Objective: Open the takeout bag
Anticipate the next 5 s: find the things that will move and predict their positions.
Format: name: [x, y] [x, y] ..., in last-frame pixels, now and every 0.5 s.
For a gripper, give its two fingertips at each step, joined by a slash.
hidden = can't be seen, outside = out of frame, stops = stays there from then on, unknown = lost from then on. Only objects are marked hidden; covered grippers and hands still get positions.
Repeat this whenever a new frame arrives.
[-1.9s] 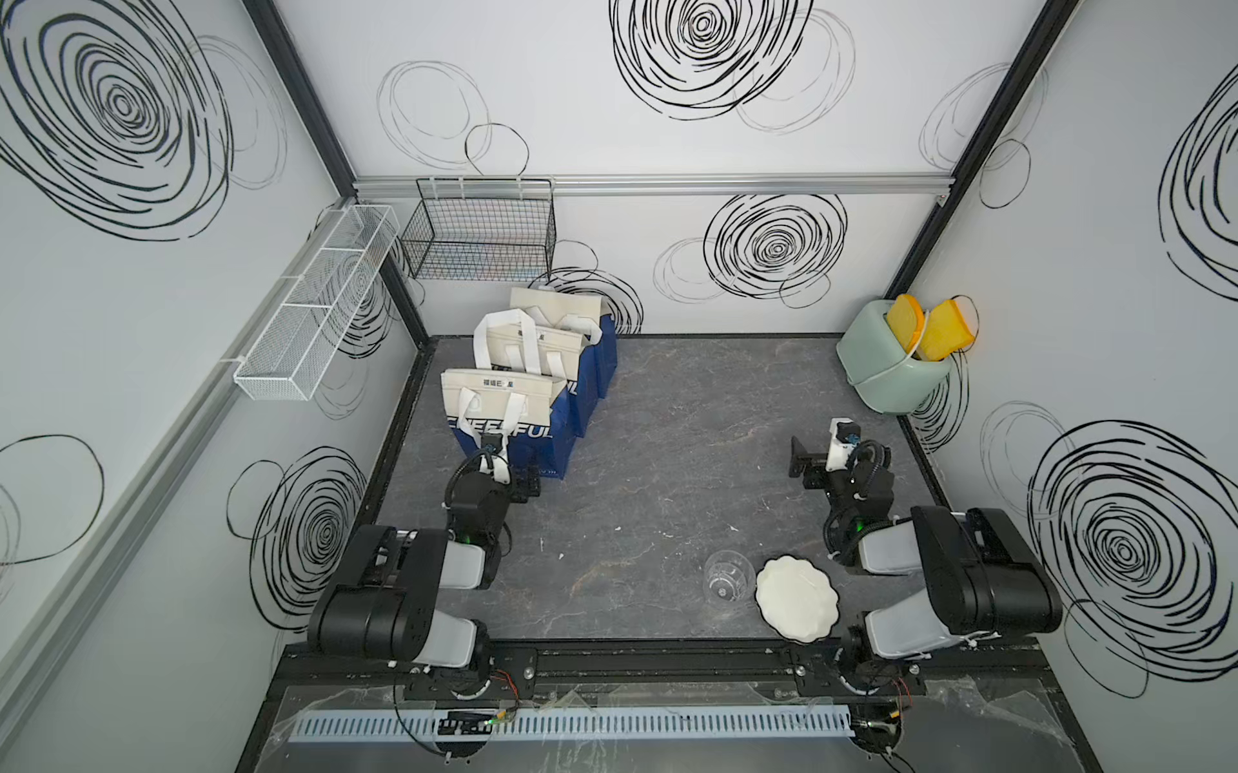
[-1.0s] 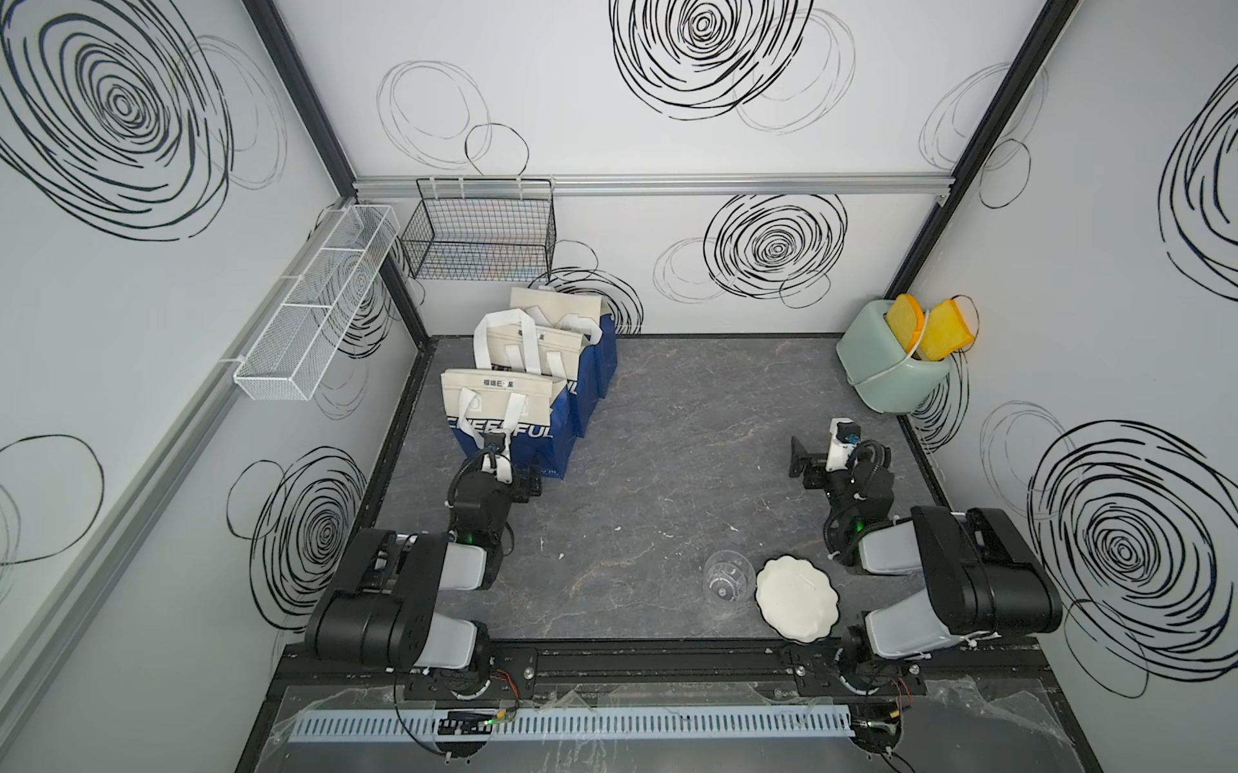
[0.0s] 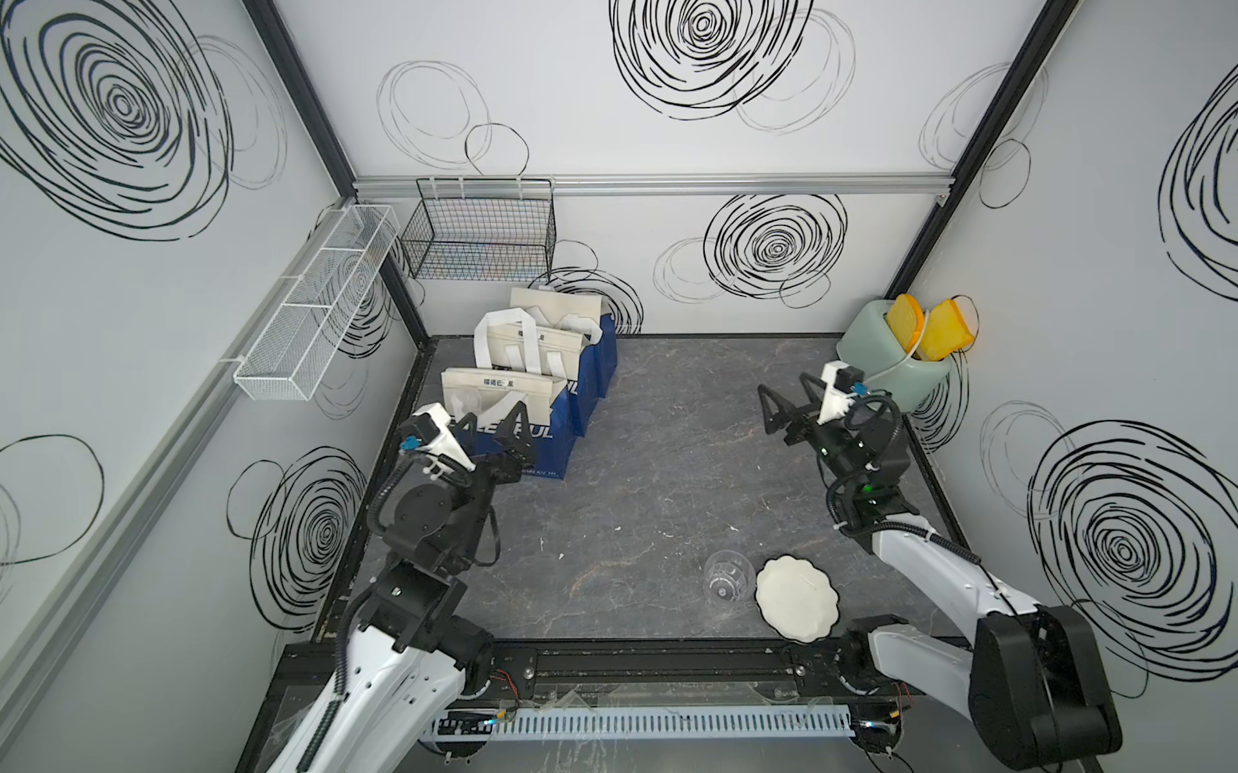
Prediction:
blue and cream CHEERFUL takeout bag: [509, 423] [509, 423] [509, 423] [509, 423] [510, 422] [511, 421] [515, 425] [615, 441] [667, 425] stops
robot's left gripper: [472, 415]/[520, 404] [454, 437]/[509, 423] [439, 461]/[495, 447] [439, 465]/[494, 451] [438, 465]/[494, 451] [439, 466]/[494, 452] [439, 466]/[495, 452] [481, 458]/[530, 458] [542, 457]/[573, 462] [575, 424]/[606, 435] [599, 410]/[626, 430]
robot's right gripper: [759, 387]/[798, 376] [599, 402]/[619, 380] [533, 429]/[549, 416] [530, 416]/[546, 406] [549, 402]/[567, 394] [531, 403]/[544, 396] [545, 403]/[545, 403] [656, 414]/[656, 414] [704, 409]/[704, 409] [710, 411]/[711, 410] [720, 403]/[729, 398]

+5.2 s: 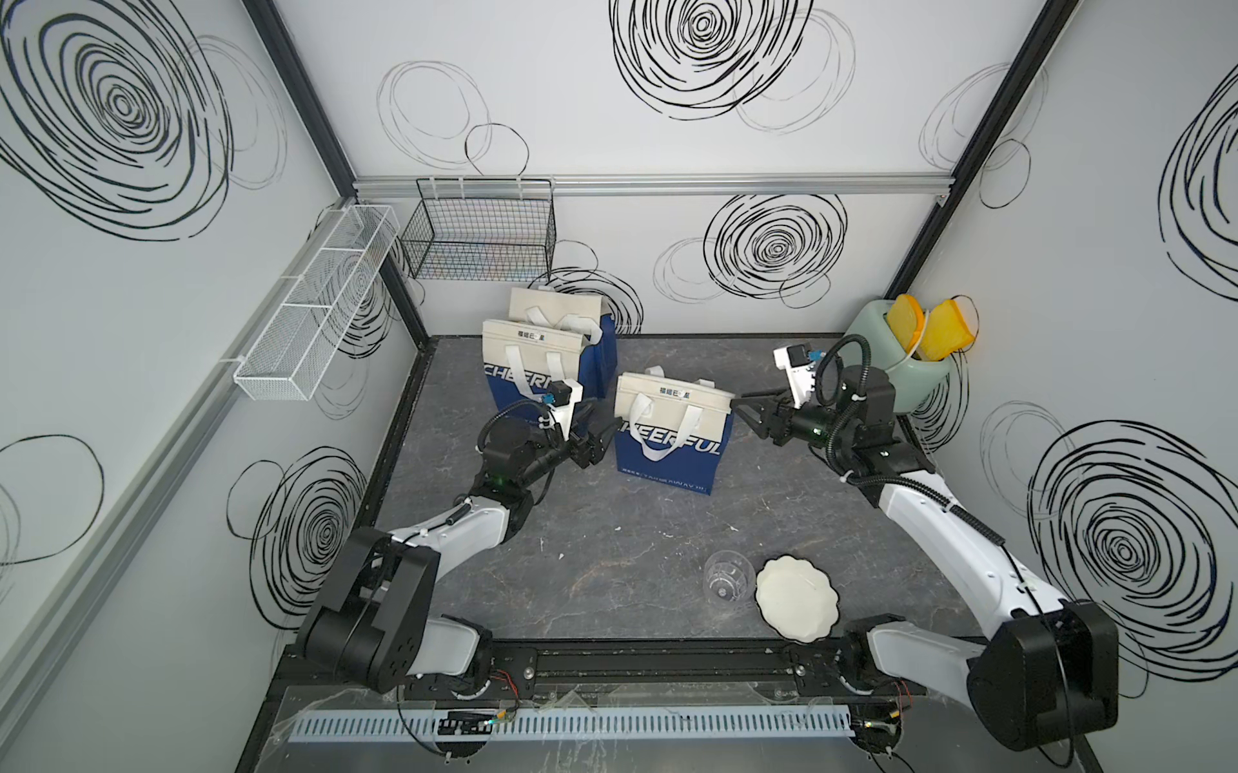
robot's left gripper: [598, 400]/[622, 420] [622, 399]/[634, 414] [642, 426]/[643, 427] [653, 447]/[654, 448] stops
robot's right gripper: [730, 404]/[741, 398] [734, 405]/[747, 400] [727, 406]/[740, 400] [668, 429]/[681, 408] [656, 442]/[665, 421] [649, 441]/[656, 421] [648, 430]/[653, 416] [649, 422]/[649, 422] [662, 409]/[662, 409] [677, 385]/[677, 385] [671, 418]/[680, 399]

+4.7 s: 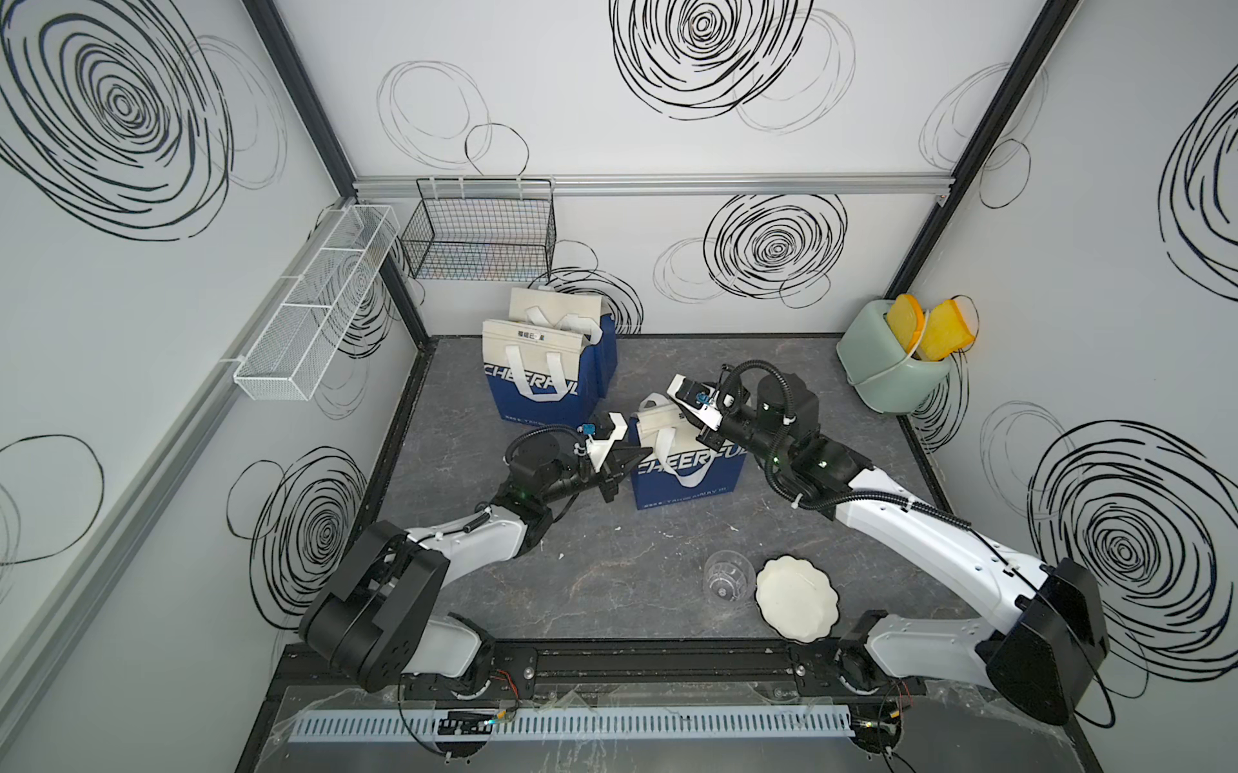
robot's right gripper: [671, 397]/[678, 385] [675, 429]/[684, 405] [674, 435]/[680, 412] [673, 423]/[677, 410] [676, 415]/[676, 415] [685, 403]/[685, 402] [683, 405]/[686, 394] [691, 425]/[700, 399] [690, 422]/[698, 400] [694, 412]/[695, 411] [696, 410]/[696, 410]

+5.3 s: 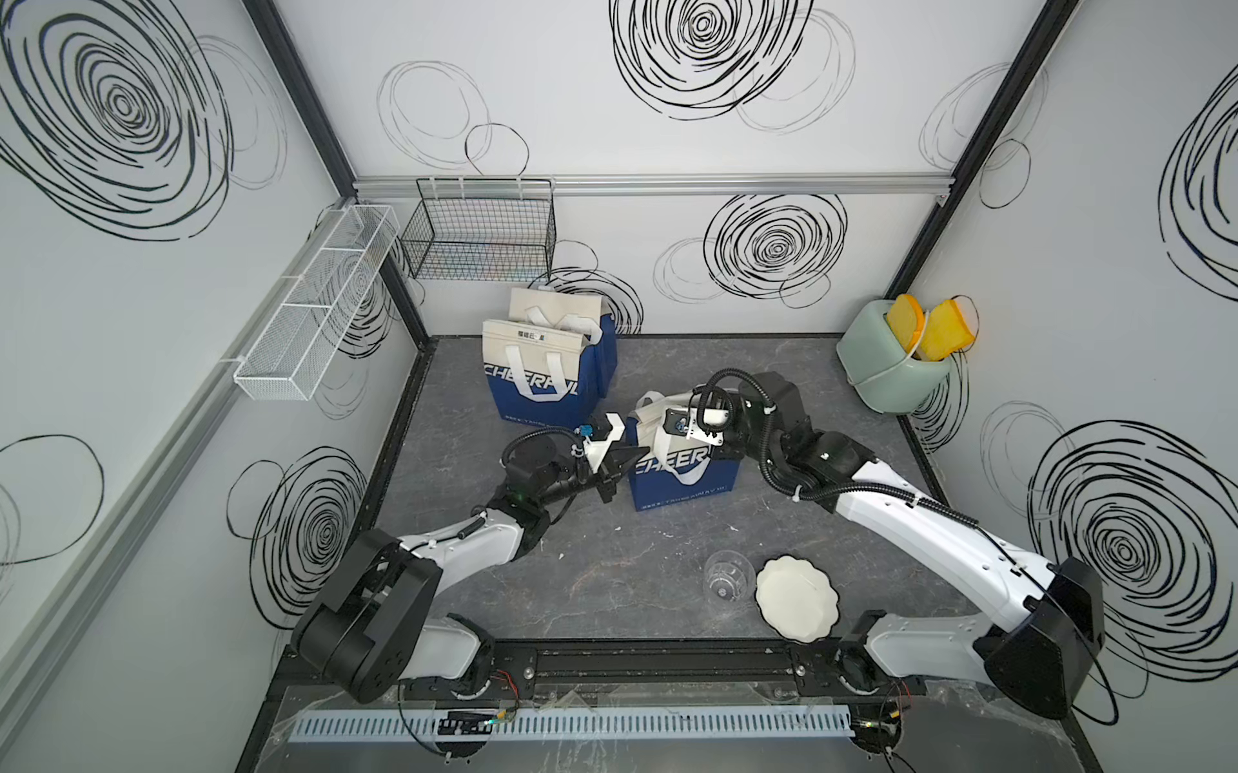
blue and cream CHEERFUL takeout bag: [687, 448] [687, 448] [687, 447] [687, 446] [687, 444] [687, 443] [687, 442] [687, 440] [689, 437] [694, 433] [734, 402]
robot's left gripper: [649, 448]/[650, 450] [649, 450]/[649, 451] [649, 450]/[649, 451] [649, 451]/[650, 452] [647, 449]/[651, 456] [638, 437]/[652, 463] [547, 408]/[585, 414] [481, 420]/[521, 409] [445, 430]/[488, 412] [446, 430]/[488, 413] [458, 431]/[499, 415]
robot's right gripper: [696, 407]/[696, 407] [701, 396]/[701, 395] [703, 390]/[703, 390] [704, 384]/[704, 383] [699, 380]/[705, 348] [697, 375]/[717, 339] [719, 370]/[757, 344] [590, 494]/[614, 464] [555, 507]/[580, 485] [588, 483]/[614, 467] [645, 460]/[671, 449]

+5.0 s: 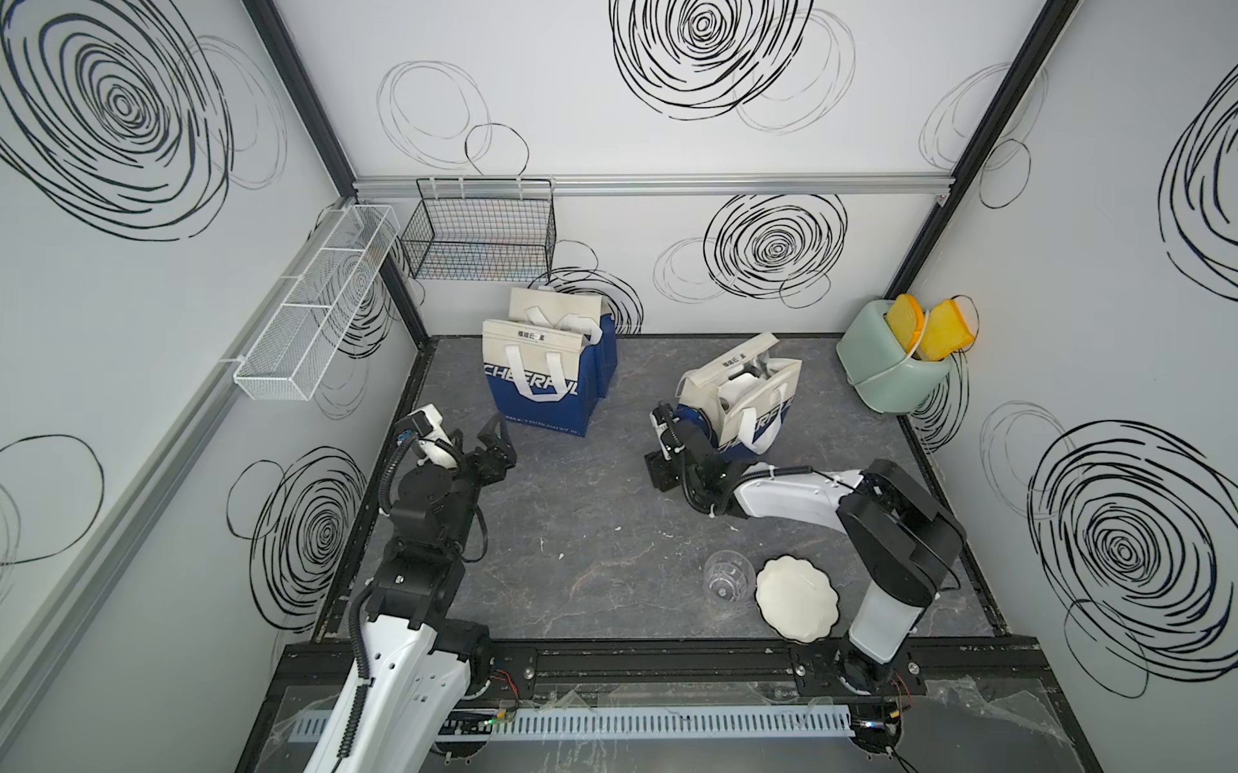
blue and cream CHEERFUL takeout bag: [737, 400] [791, 373] stops
blue and cream CHEERFUL takeout bag: [540, 377] [540, 377] [540, 377] [541, 378] [544, 384] [547, 390] [613, 443] [662, 446] [668, 449] stops
robot's left gripper: [459, 431]/[499, 415] [481, 427]/[518, 414] [497, 427]/[534, 413] [473, 421]/[515, 407] [464, 425]/[508, 413] [460, 427]/[503, 415] [504, 428]/[540, 429] [586, 447]/[618, 466] [584, 430]/[613, 448] [602, 423]/[627, 447] [615, 426]/[631, 449]
robot's right gripper: [649, 457]/[676, 446] [707, 421]/[732, 417] [644, 398]/[667, 388] [578, 385]/[597, 375] [558, 365]/[570, 359] [570, 377]/[570, 377] [655, 428]/[655, 428] [702, 440]/[702, 440] [710, 443]/[714, 440] [720, 442]/[729, 437] [727, 459]/[737, 453]

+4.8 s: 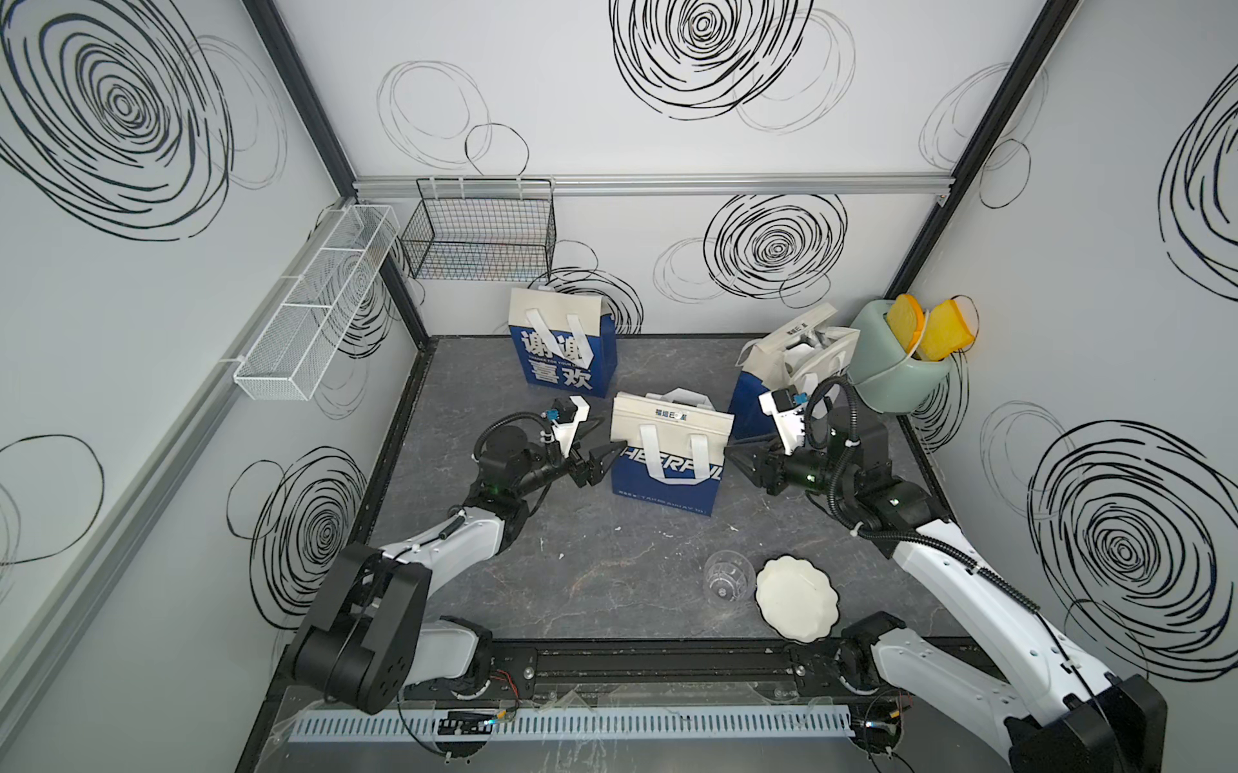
blue and cream CHEERFUL takeout bag: [671, 452] [673, 452] [683, 466] [683, 475] stops
robot's left gripper: [605, 418]/[627, 444] [626, 434]/[634, 448] [643, 464]/[643, 466] [645, 480]/[646, 481] stops
robot's right gripper: [724, 452]/[734, 446] [727, 461]/[737, 454] [727, 455]/[736, 448] [678, 469]/[692, 443] [651, 475]/[660, 448] [650, 459]/[658, 439] [653, 449]/[653, 448] [658, 439]/[658, 439] [671, 421]/[671, 421] [670, 421]/[670, 420] [671, 444]/[679, 412]

